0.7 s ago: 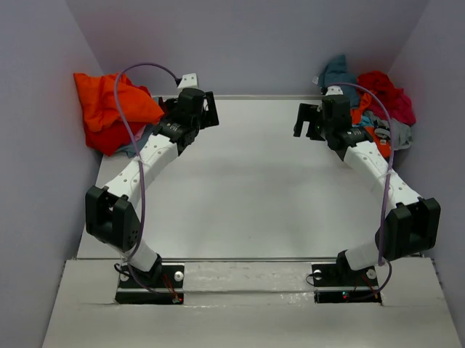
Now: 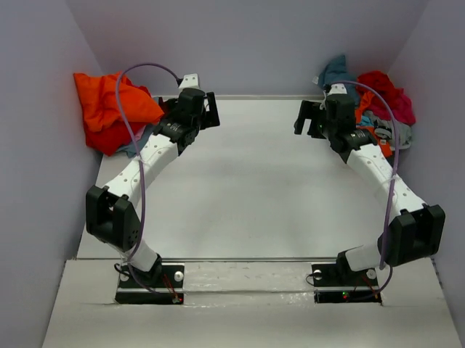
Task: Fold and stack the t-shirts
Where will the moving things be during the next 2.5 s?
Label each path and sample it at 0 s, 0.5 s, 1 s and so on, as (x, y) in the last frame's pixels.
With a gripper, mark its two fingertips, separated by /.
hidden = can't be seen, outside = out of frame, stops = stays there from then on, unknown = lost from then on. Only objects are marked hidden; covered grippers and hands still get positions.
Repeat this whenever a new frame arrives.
robot's left gripper: (188, 119)/(213, 115) (188, 117)/(212, 114) (196, 101)/(221, 100) (205, 100)/(229, 100) (206, 101)/(230, 101) (208, 103)/(231, 103)
robot's right gripper: (297, 123)/(321, 126) (311, 114)/(338, 120) (354, 76)/(377, 90) (333, 91)/(351, 102) (332, 96)/(345, 104) (333, 102)/(346, 111)

